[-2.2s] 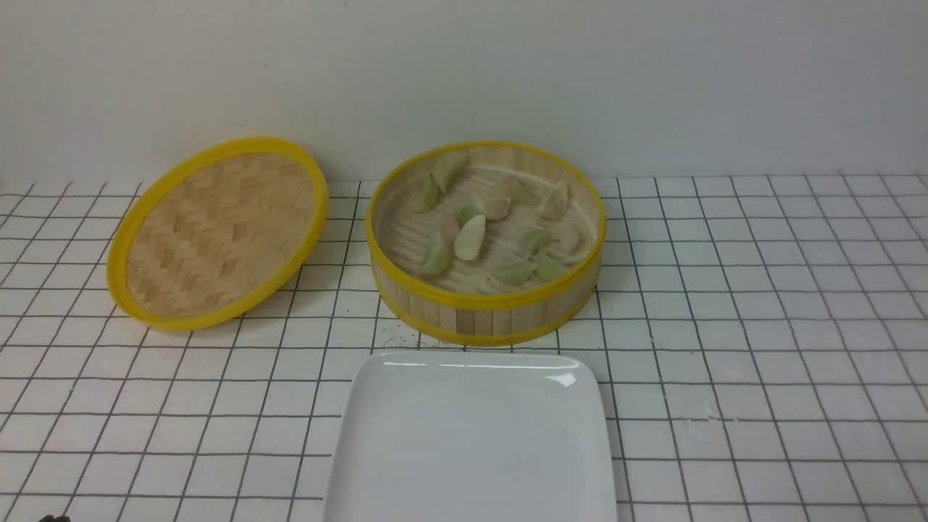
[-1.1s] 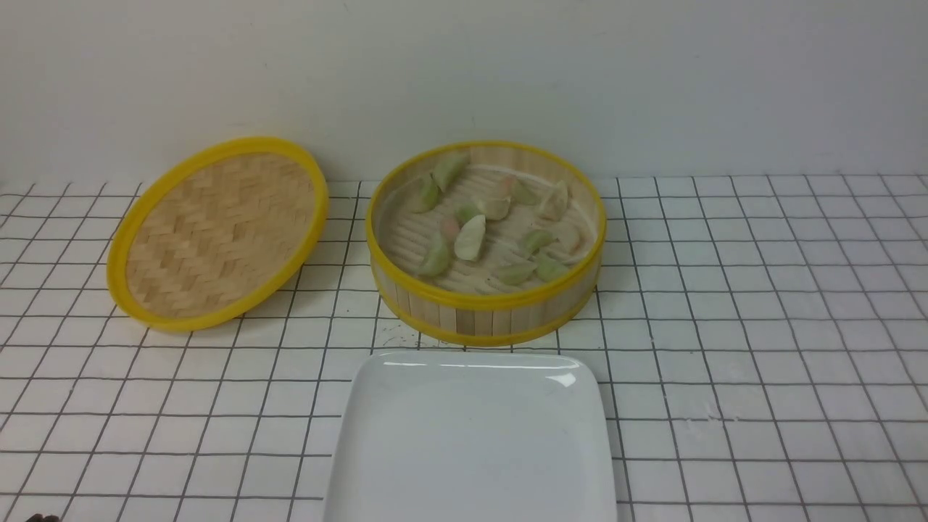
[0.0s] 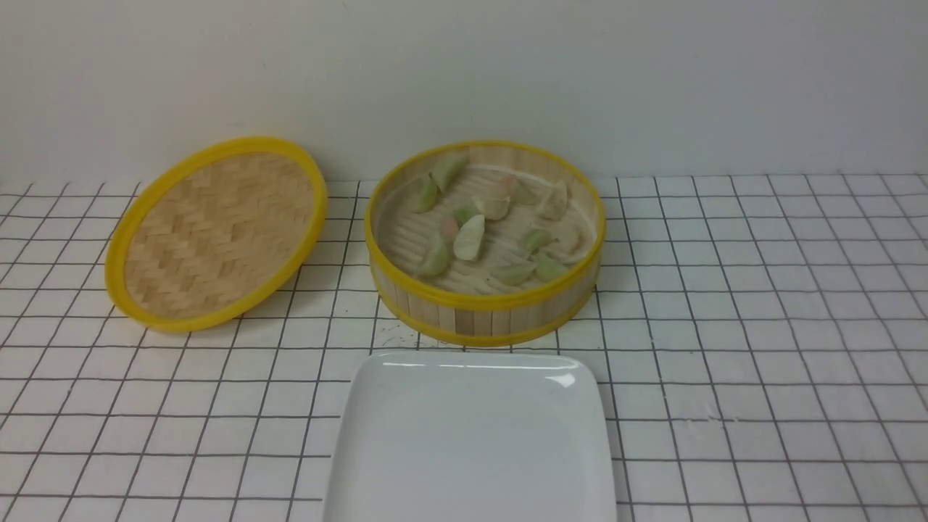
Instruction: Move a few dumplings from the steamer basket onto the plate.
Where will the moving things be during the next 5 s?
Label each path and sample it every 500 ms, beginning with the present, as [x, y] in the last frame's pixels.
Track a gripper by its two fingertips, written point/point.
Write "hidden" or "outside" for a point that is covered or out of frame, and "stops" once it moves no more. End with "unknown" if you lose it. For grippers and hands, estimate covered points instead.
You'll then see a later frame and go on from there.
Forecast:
pale green dumpling: [435, 257] [435, 257] [435, 257] [429, 261] [425, 251] [421, 237] [415, 409] [453, 445] stops
pale green dumpling: [551, 268] [551, 268] [551, 268] [551, 268] [551, 268] [551, 268] [551, 268] [551, 268] [551, 268] [554, 258] [544, 289]
robot's left gripper: outside [98, 268]/[98, 268] [318, 253]/[318, 253] [426, 218]/[427, 219] [415, 263]/[444, 275] [421, 183]/[444, 191] [410, 405]/[434, 416] [399, 364]/[426, 379] [289, 328]/[289, 328] [258, 371]/[258, 371] [261, 367]/[261, 367]
robot's right gripper: outside outside outside outside outside outside [920, 269]/[920, 269] [686, 191]/[688, 191] [545, 234]/[575, 225] [543, 273]/[564, 264] [537, 180]/[555, 176]

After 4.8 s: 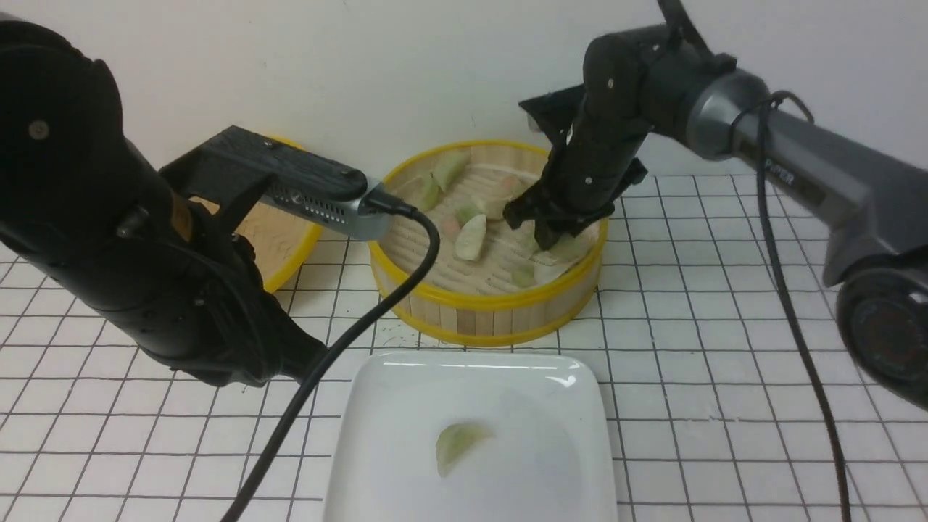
pale green dumpling: [560, 244] [521, 357] [510, 417] stops
robot's left gripper: [261, 367]/[261, 367] [261, 367]/[261, 367] [261, 367]/[261, 367] [263, 313]/[263, 313] [289, 265]/[289, 265] [270, 236]/[270, 236] outside outside [13, 488]/[13, 488] outside outside
robot's right gripper: [545, 240]/[561, 234] [500, 342]/[518, 337] [480, 384]/[521, 369] [617, 87]/[618, 87] outside outside stops

